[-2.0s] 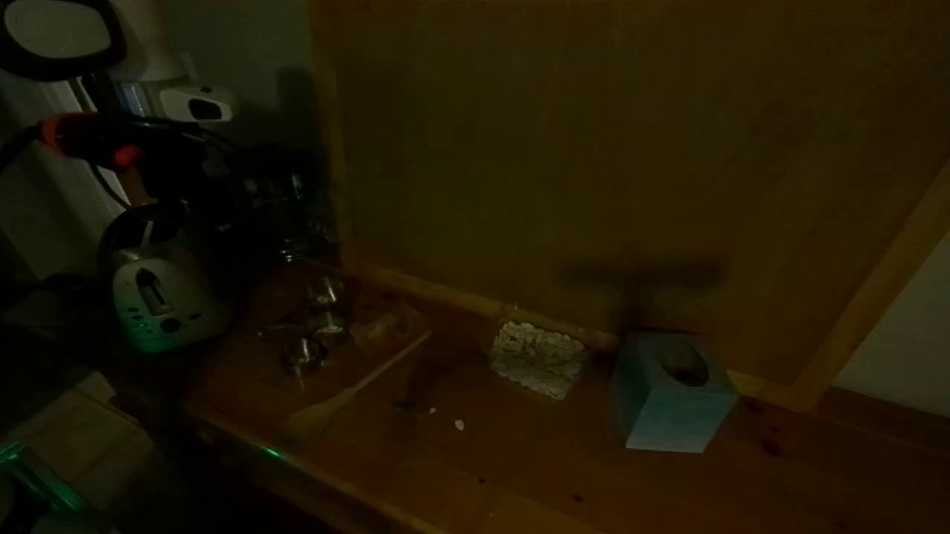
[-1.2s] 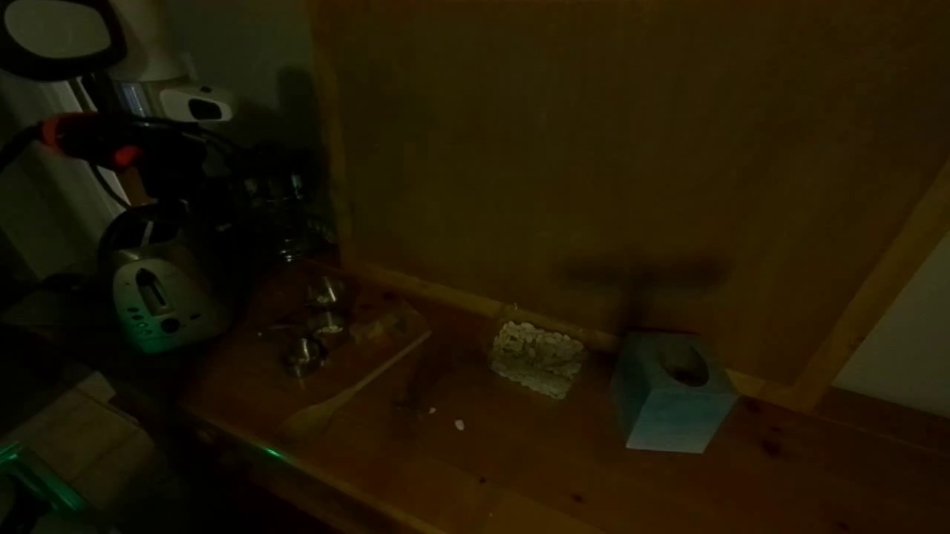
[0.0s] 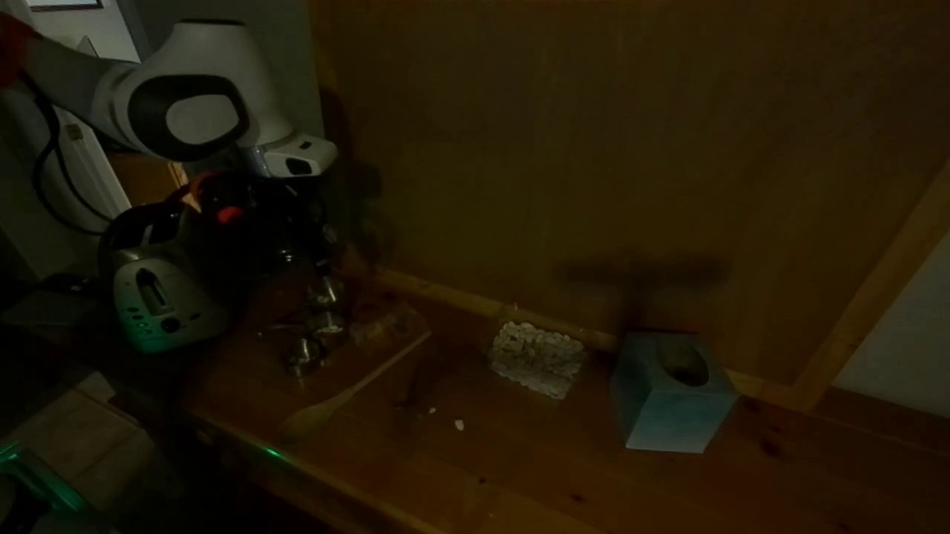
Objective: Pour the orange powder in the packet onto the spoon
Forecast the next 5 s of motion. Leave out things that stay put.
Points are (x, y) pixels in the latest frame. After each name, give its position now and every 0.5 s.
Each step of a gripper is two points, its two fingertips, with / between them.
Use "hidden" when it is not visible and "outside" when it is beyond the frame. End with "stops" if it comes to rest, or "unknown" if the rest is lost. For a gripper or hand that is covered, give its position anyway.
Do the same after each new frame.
gripper: (326, 273)/(308, 251) (347, 300)/(329, 275) (380, 314)/(357, 290) (389, 322)/(372, 304) (388, 323)/(383, 317) (390, 321)/(389, 319) (390, 301)/(389, 300) (395, 306)/(389, 295) (392, 328)/(376, 304) (386, 333)/(379, 322) (385, 331)/(382, 328)

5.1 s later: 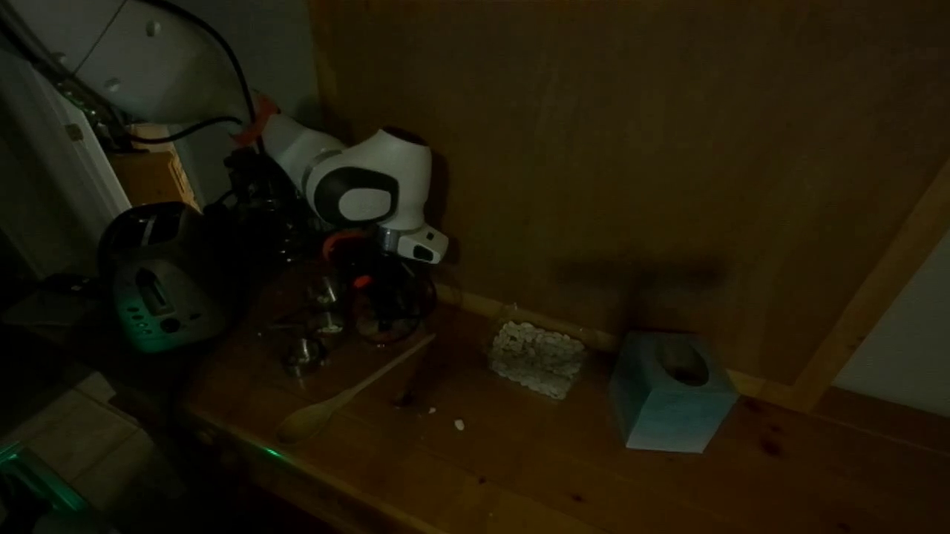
clear packet of orange powder: (392, 326) (394, 318) (385, 311) (380, 305) (358, 302) (337, 300) (324, 300) (310, 300) (313, 303) (320, 307) (322, 307)
gripper: (385, 330)/(383, 328) (387, 314)/(385, 312) (375, 305)/(374, 302) (373, 297)/(372, 294) (359, 288)/(358, 285) (332, 285)/(331, 282) (310, 283)/(309, 280) (305, 286)/(304, 283) (318, 285)/(317, 282) stops

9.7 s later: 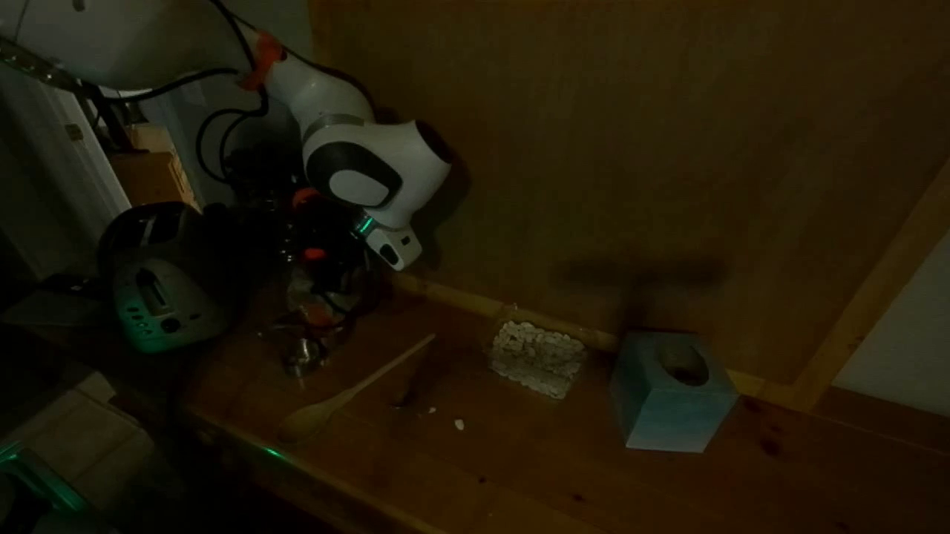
clear packet of orange powder: (321, 298) (326, 299) (324, 296) (323, 295) (326, 293) (328, 291) (324, 285) (324, 284) (324, 282) (338, 285) (377, 296)
gripper: (316, 294)/(316, 291) (326, 292)/(326, 289) (319, 291)/(319, 288) (318, 289)/(318, 286) (323, 287)/(323, 283) (323, 284)/(323, 280) (319, 279)/(319, 275) (318, 279)/(318, 276) (320, 275)/(320, 272) (339, 274)/(338, 271) (373, 281)/(373, 278)

